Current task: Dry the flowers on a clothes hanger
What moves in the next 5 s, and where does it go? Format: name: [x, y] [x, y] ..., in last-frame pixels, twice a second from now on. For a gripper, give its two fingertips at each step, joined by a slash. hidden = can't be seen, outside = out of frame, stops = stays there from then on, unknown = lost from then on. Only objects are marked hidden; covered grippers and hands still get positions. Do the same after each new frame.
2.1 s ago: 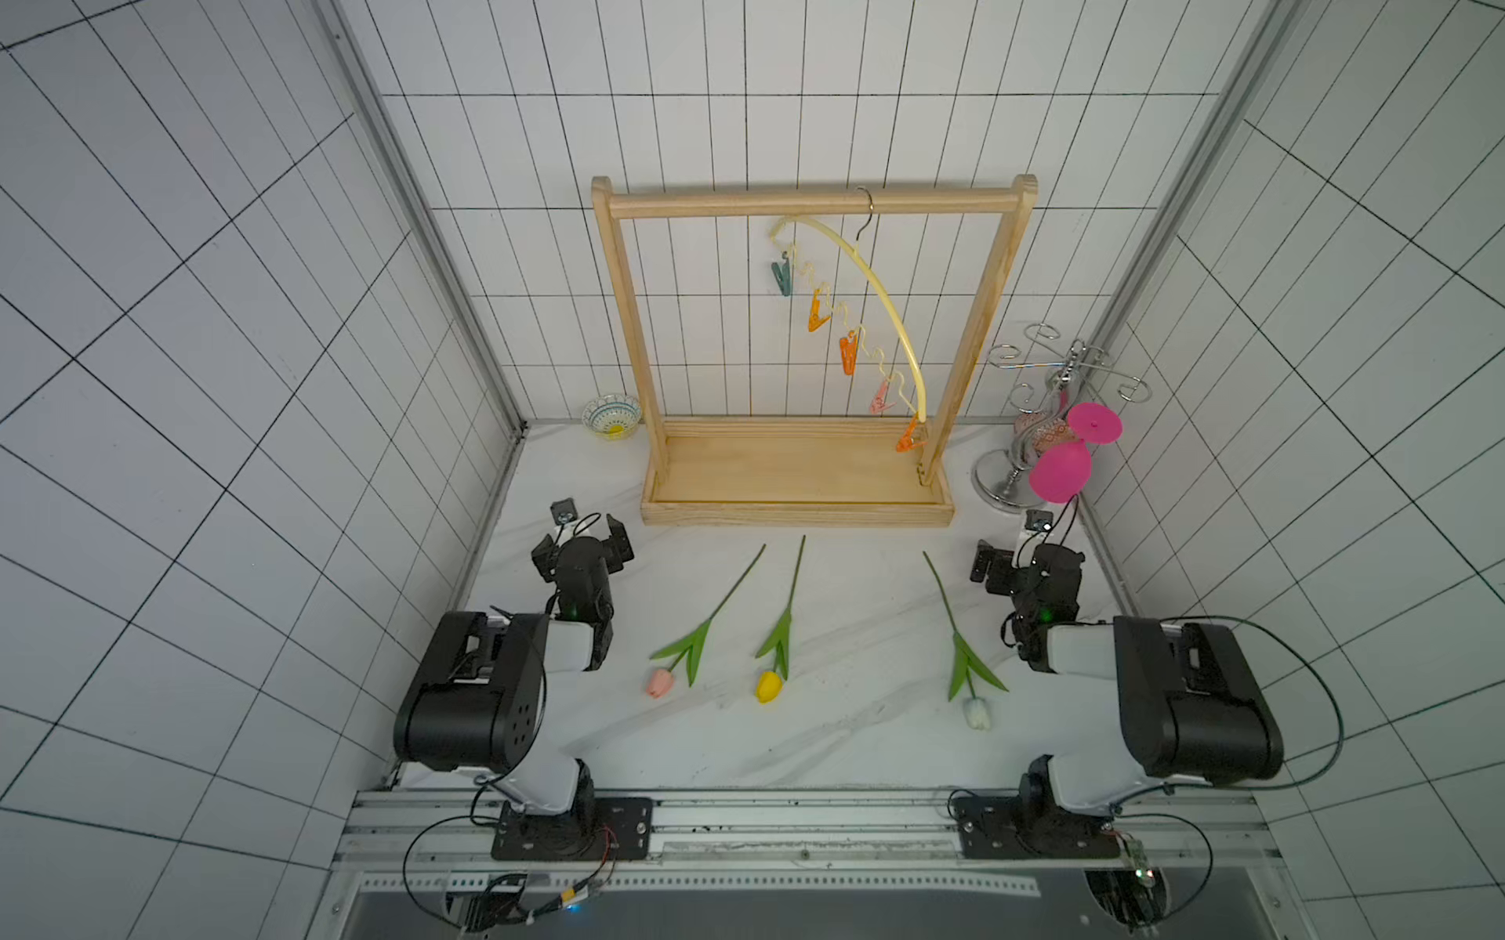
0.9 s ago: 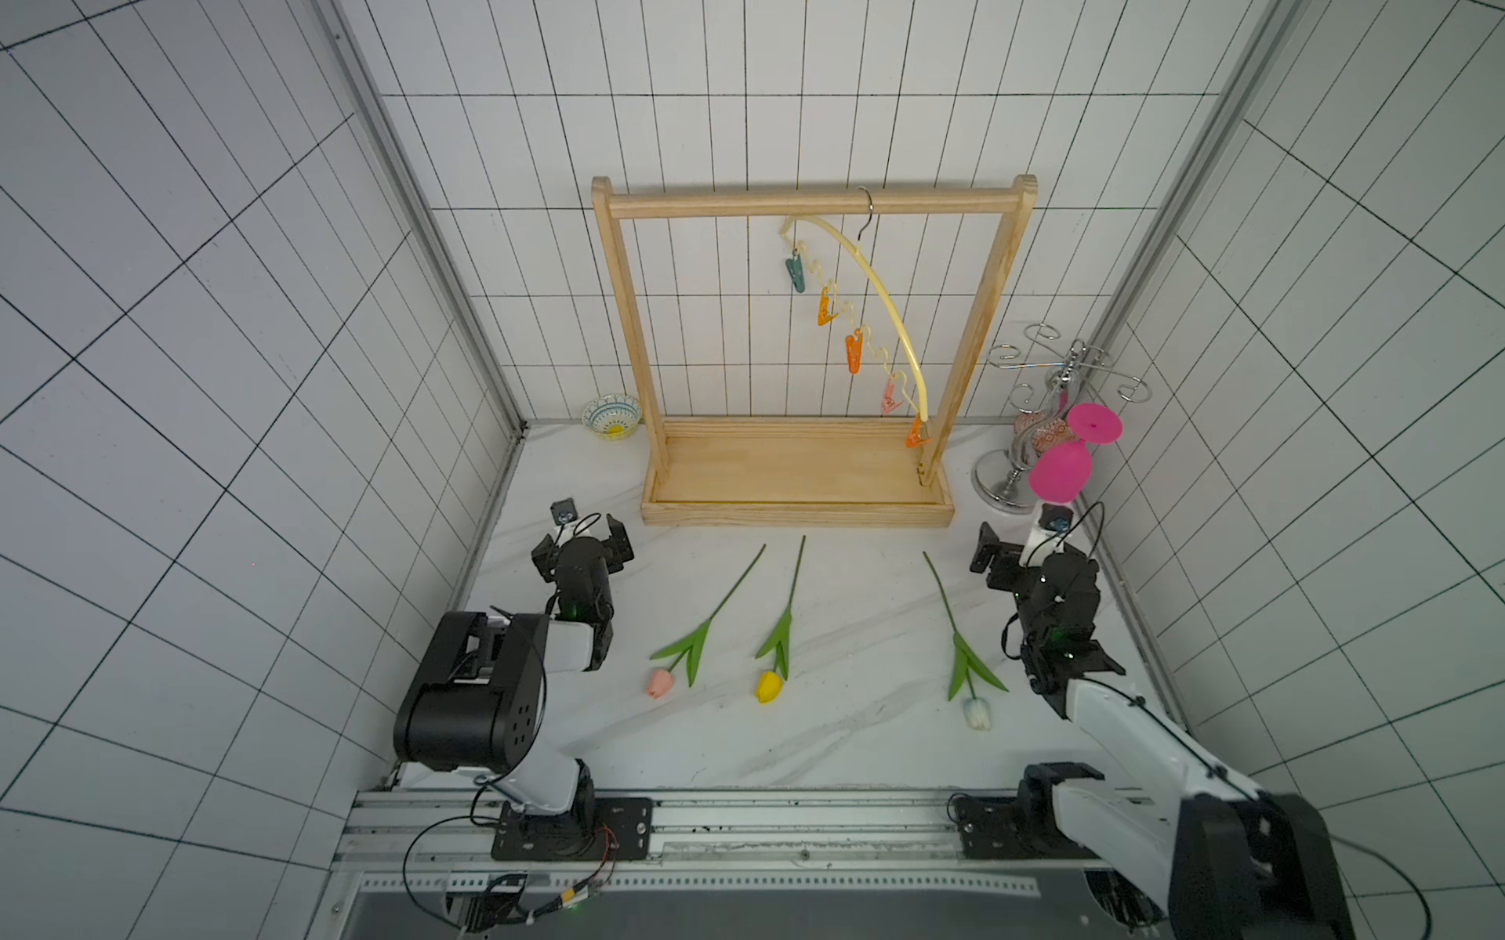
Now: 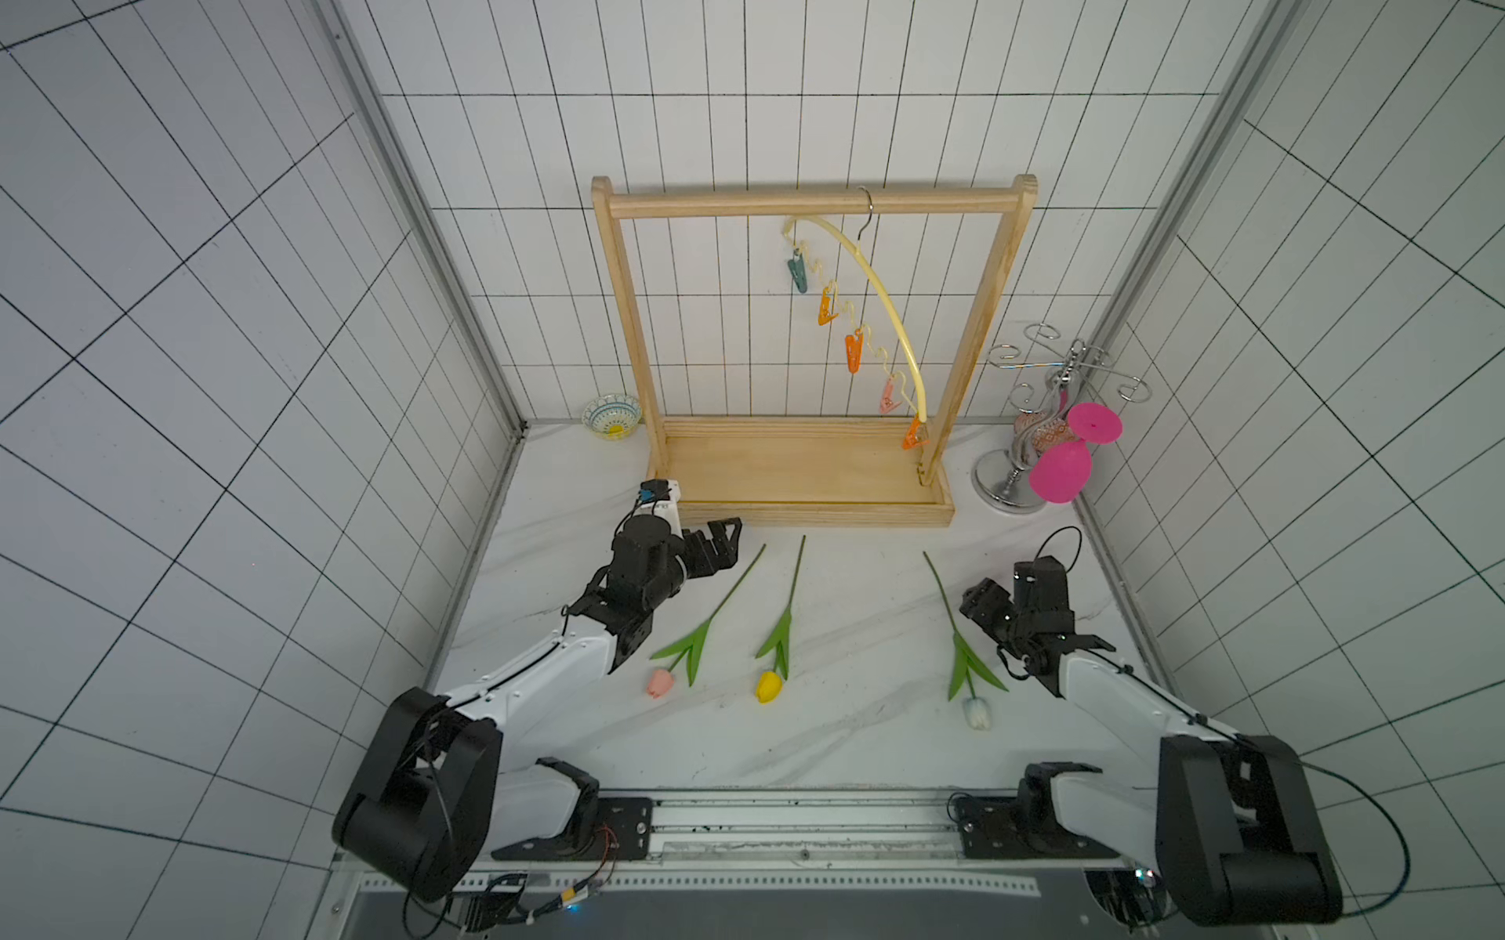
pale blue tulip: [964, 660] [964, 660] [964, 660] [954, 639] [943, 609] [938, 585] [935, 563] [923, 548] [915, 543] stops
robot's left gripper: [690, 532]/[737, 523] [640, 563]/[670, 525] [664, 565]/[691, 530] [686, 536]/[739, 521] [642, 560]/[692, 534] [752, 515]/[798, 531] [836, 454]/[874, 485] [871, 442]/[906, 478] [890, 435]/[919, 471] [902, 426]/[928, 459] [908, 430]/[928, 460]
robot's right gripper: [964, 593]/[995, 619] [945, 608]/[962, 617] [939, 614]/[956, 621] [944, 617]/[946, 618] [946, 555]/[948, 555] [932, 540]/[934, 540] [940, 523]/[942, 523] [931, 502]/[932, 502] [918, 499]/[919, 499] stops

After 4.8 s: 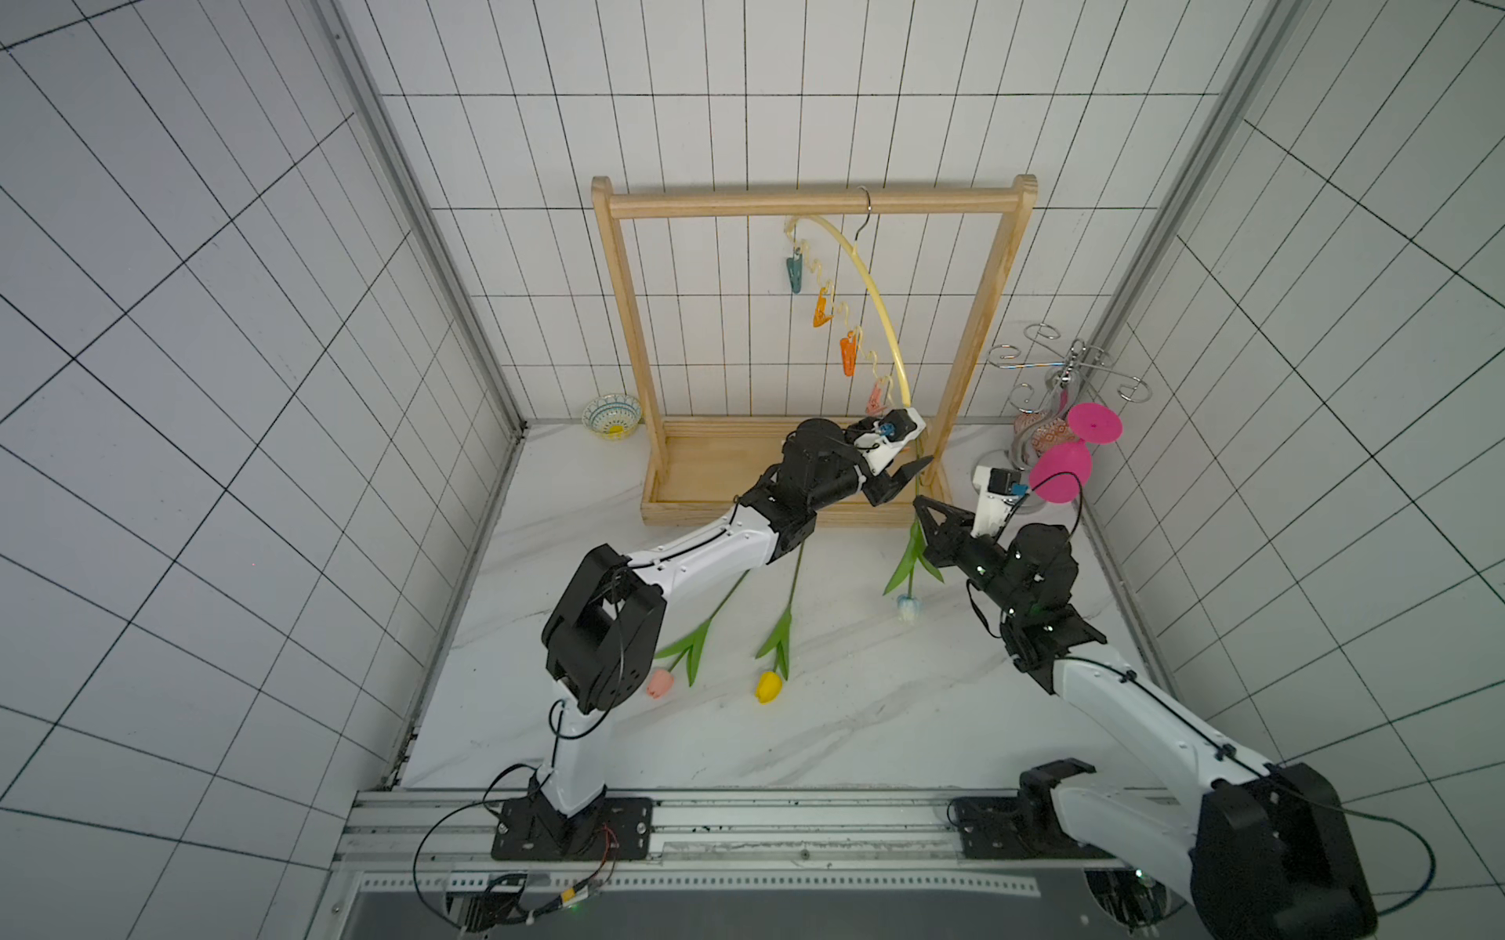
yellow curved clip hanger: [856, 315] [858, 315] [860, 315] [861, 315] [866, 317] [881, 320] stops
robot's left gripper: [908, 426]/[930, 458] [907, 429]/[927, 458] [908, 424]/[926, 451] [910, 427]/[923, 445] [917, 428]/[929, 443] [936, 429]/[946, 438] stops

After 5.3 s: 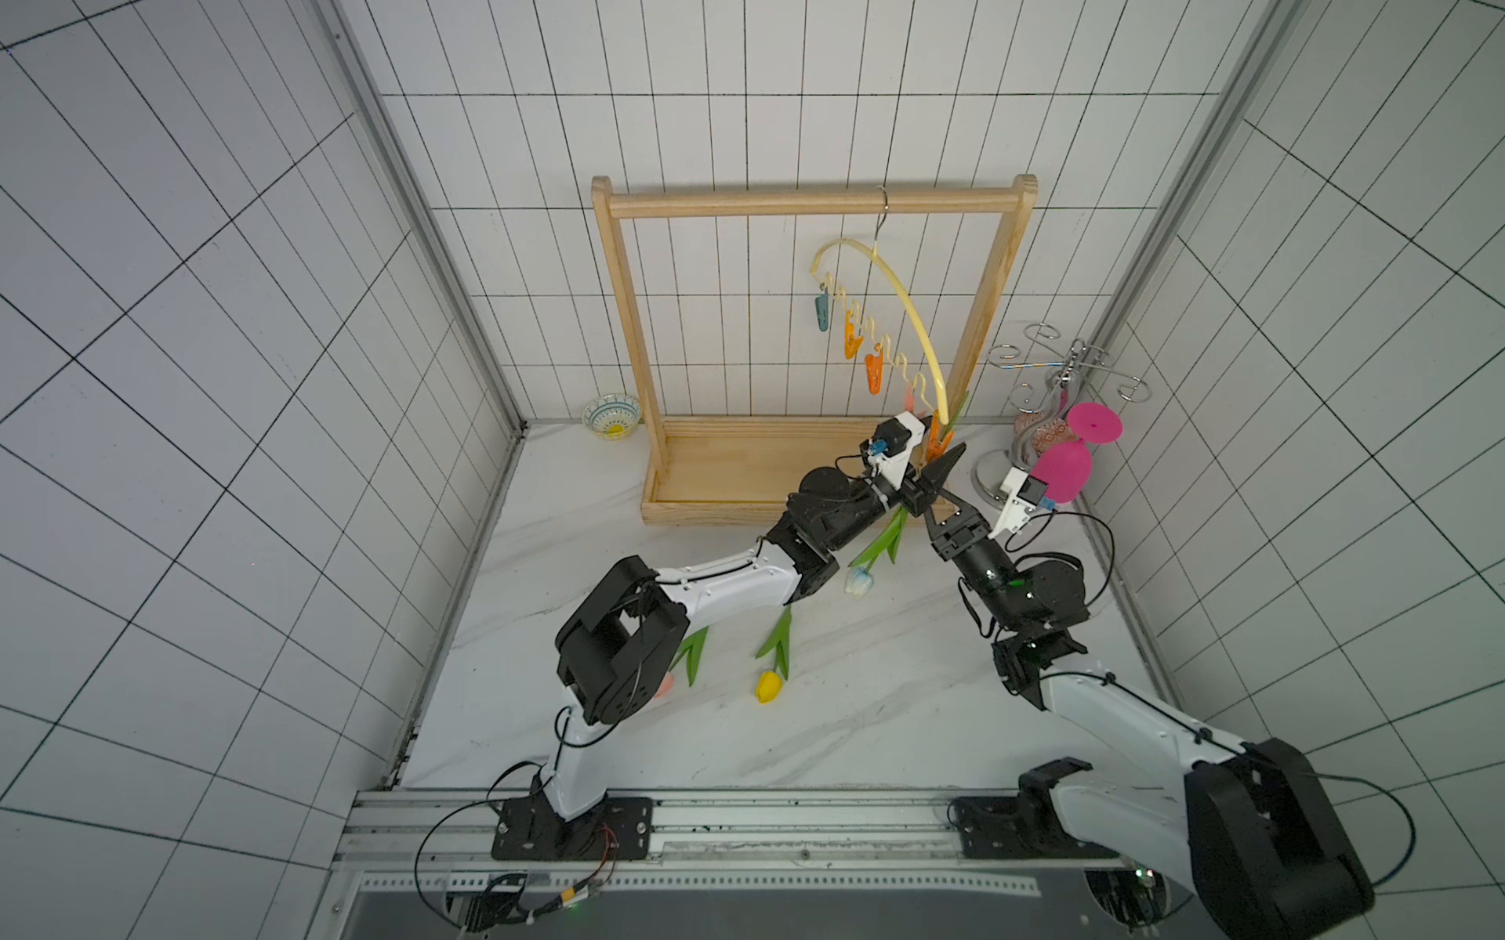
pale blue tulip: [894, 526] [907, 548] [910, 544] [914, 543] [929, 543] [943, 547] [939, 550] [935, 548] [934, 548] [929, 545] [923, 540]
robot's left gripper: [934, 421]/[964, 446] [881, 445]/[935, 483] [867, 442]/[910, 479] [882, 422]/[908, 452] [901, 418]/[924, 450] [913, 420]/[936, 454] [920, 417]/[945, 454] [927, 411]/[950, 444] [931, 410]/[952, 439] [937, 416]/[950, 435] [942, 417]/[953, 431]
robot's right gripper: [919, 482]/[919, 482] [918, 506]/[920, 506] [917, 502]/[918, 502] [923, 501]/[924, 501] [939, 505]/[940, 505] [960, 519]/[961, 519] [949, 508]/[950, 508] [943, 506]/[944, 506] stops

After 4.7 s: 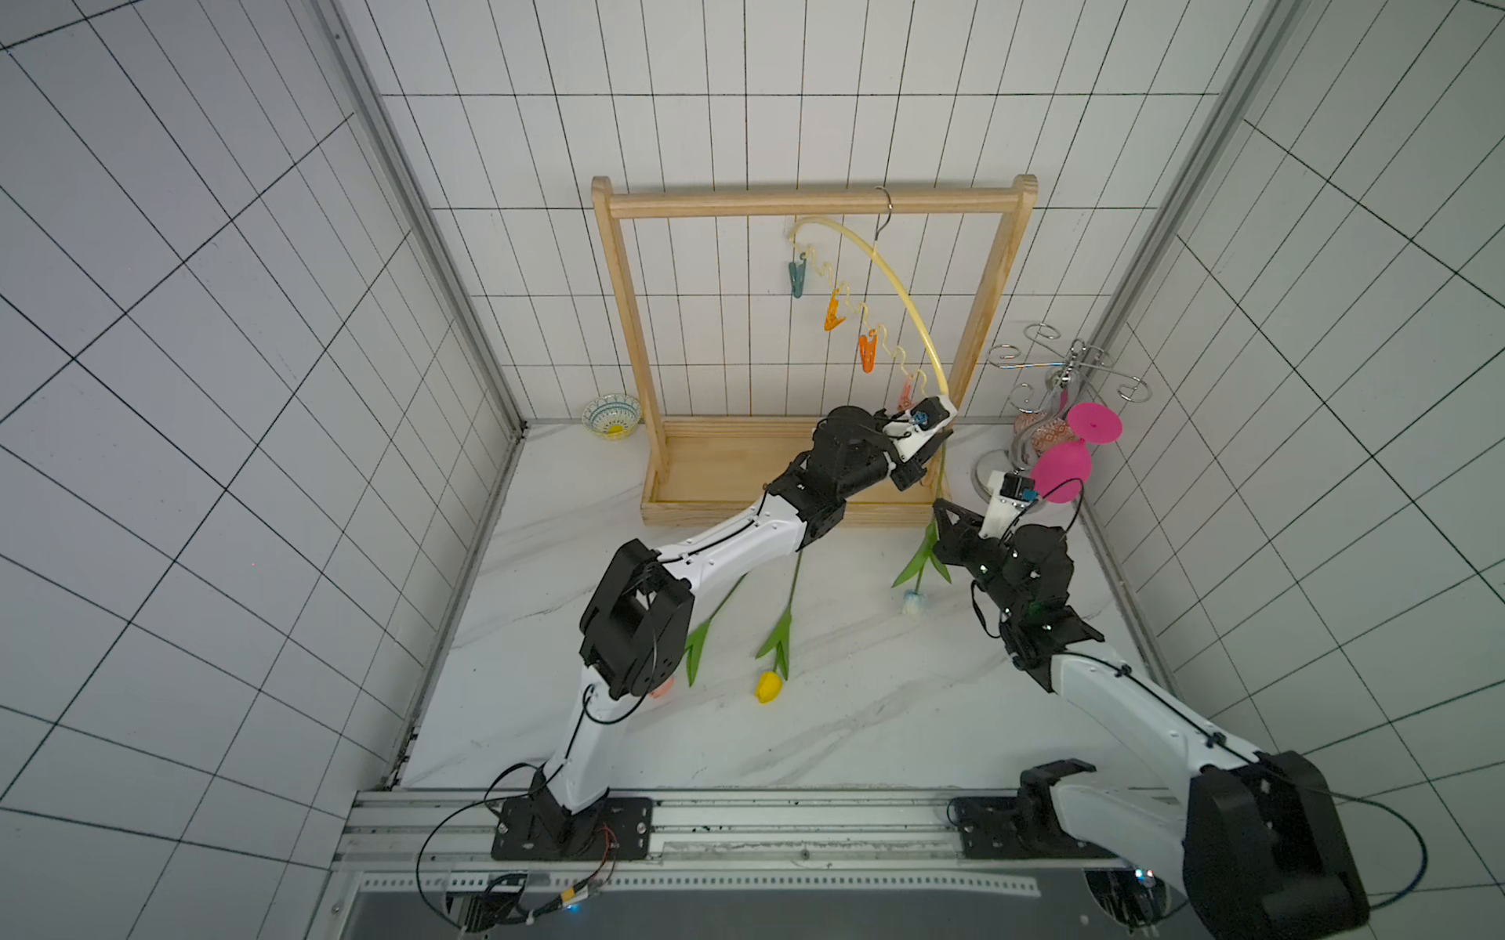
pale blue tulip: [926, 543] [920, 539] [922, 524] [916, 525] [922, 529] [919, 524] [919, 524] [912, 517] [908, 480] stops
robot's left gripper: [940, 418]/[951, 433] [946, 418]/[958, 430] [946, 411]/[958, 418] [950, 406]/[963, 412] [948, 405]/[960, 411] [948, 402]/[959, 407] [943, 399]/[954, 403] [944, 400]/[956, 405] [934, 401]/[960, 412] [874, 410]/[930, 438] [800, 446]/[860, 472]
robot's right gripper: [937, 502]/[938, 503] [935, 508]/[936, 508] [941, 488]/[942, 489] [930, 491]/[931, 492] [932, 491]/[933, 491] [938, 486]/[939, 487] [934, 486]/[935, 486] [928, 492]/[929, 492] [930, 491]/[931, 491] [930, 497]/[936, 497] [894, 511]/[904, 510]

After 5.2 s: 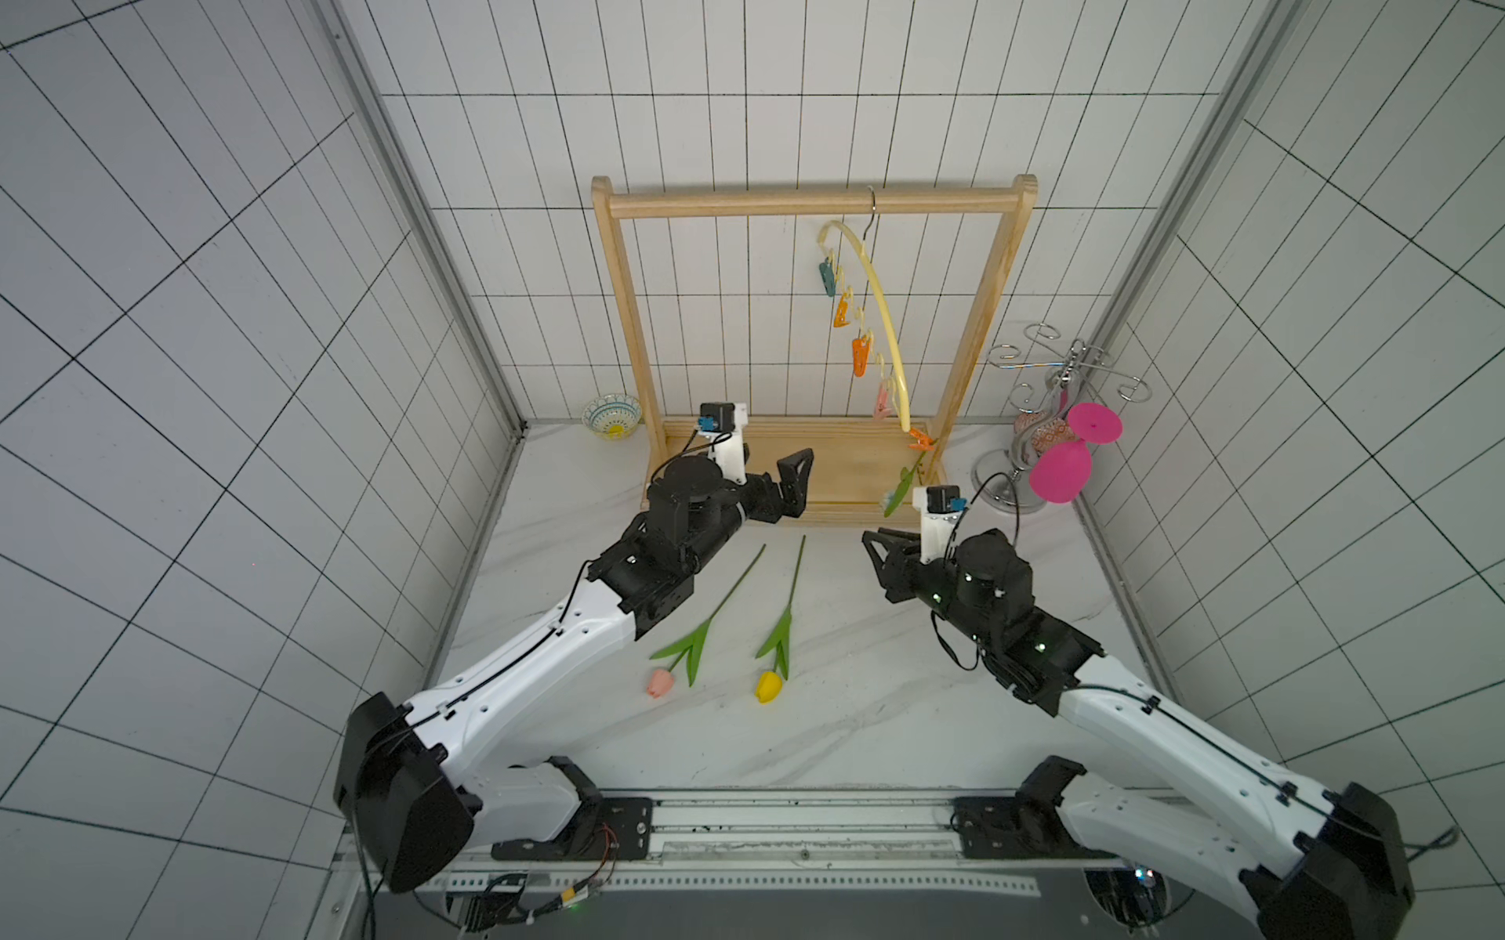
yellow tulip: [781, 634] [781, 634] [781, 634] [783, 632] [814, 602] [849, 573] [884, 544] [891, 532] stops
robot's left gripper: [749, 449]/[808, 455] [657, 567]/[705, 541] [649, 566]/[696, 537] [652, 566]/[700, 538] [680, 554]/[722, 538] [800, 440]/[835, 456] [847, 390]/[880, 420] [863, 393]/[892, 423] [874, 387]/[896, 412] [884, 396]/[898, 412] [894, 397]/[907, 410]
robot's right gripper: [863, 536]/[878, 533] [805, 578]/[831, 580] [781, 595]/[799, 597] [781, 593]/[793, 594] [821, 546]/[822, 546] [881, 517]/[882, 517] [896, 495]/[898, 495] [896, 482]/[897, 482] stops

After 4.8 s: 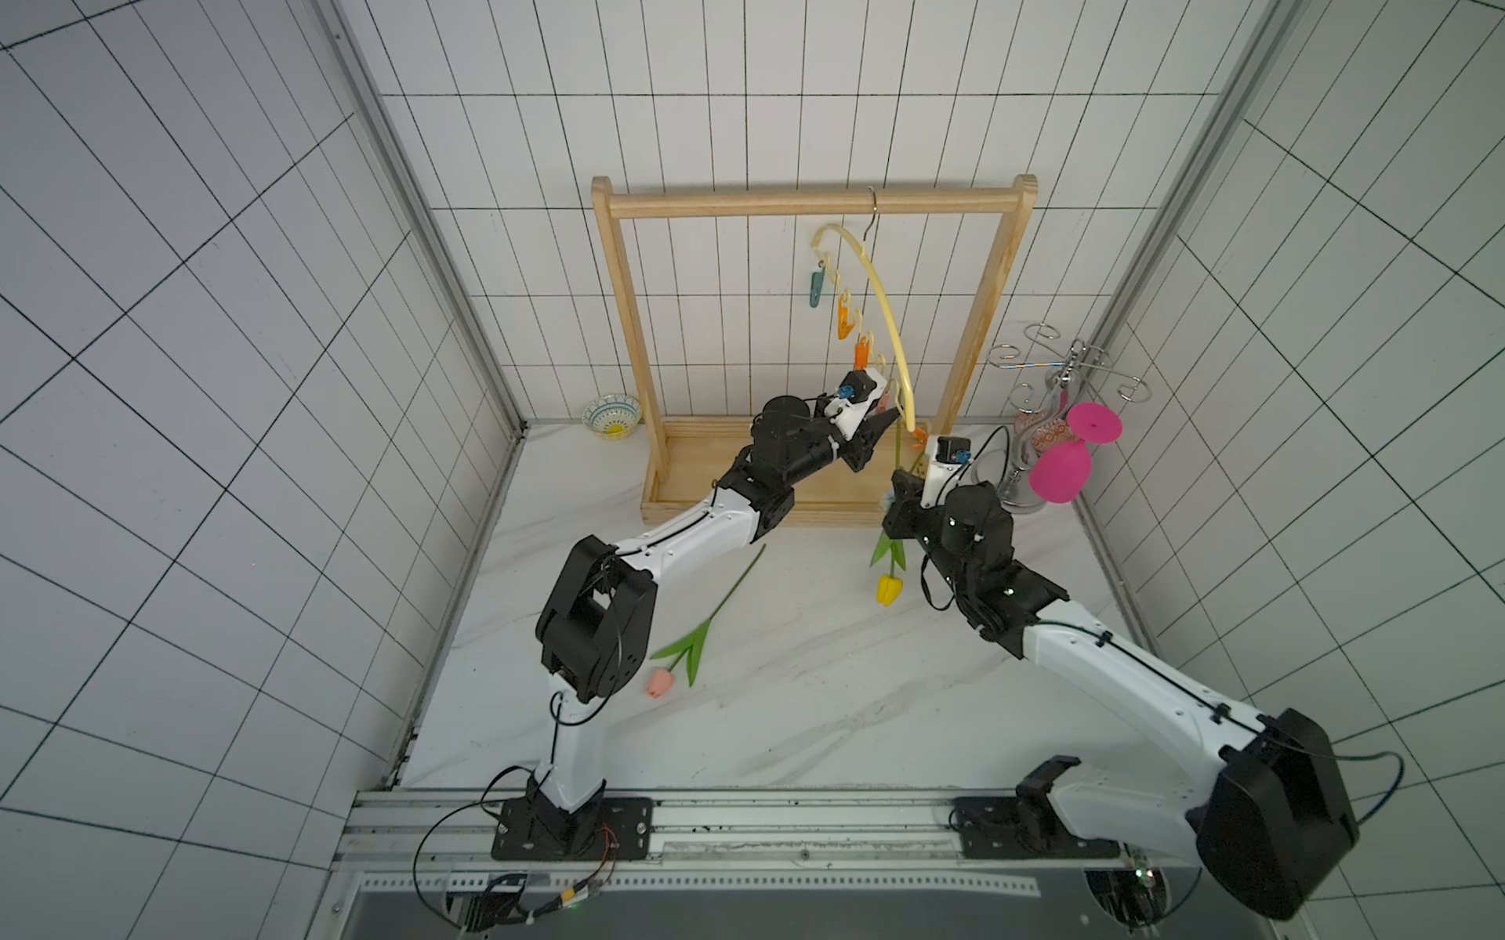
pale blue tulip: [905, 482] [884, 488] [904, 511] [893, 506] [899, 515] [897, 514] [906, 510] [869, 514] [900, 500] [912, 500] [916, 501]
yellow tulip: [891, 524] [887, 520] [885, 512] [882, 504] [882, 501] [867, 482] [867, 455] [845, 451] [889, 461] [869, 451] [877, 450]
robot's left gripper: [888, 397]/[901, 411] [905, 397]/[916, 405] [907, 396]/[918, 403] [905, 397]/[915, 403] [902, 397]/[917, 405] [894, 396]/[925, 414] [868, 405]/[915, 432] [827, 447]/[879, 482] [727, 503]/[788, 521] [631, 596]/[686, 579] [677, 633]/[726, 614]
robot's right gripper: [896, 474]/[898, 474] [894, 475]/[895, 475] [891, 469]/[893, 470] [894, 457]/[895, 457] [891, 455]/[892, 455] [884, 458]/[893, 458] [882, 467]/[899, 466] [897, 481]/[918, 481] [903, 519]/[934, 521] [905, 542]/[935, 545] [870, 564]/[898, 565]

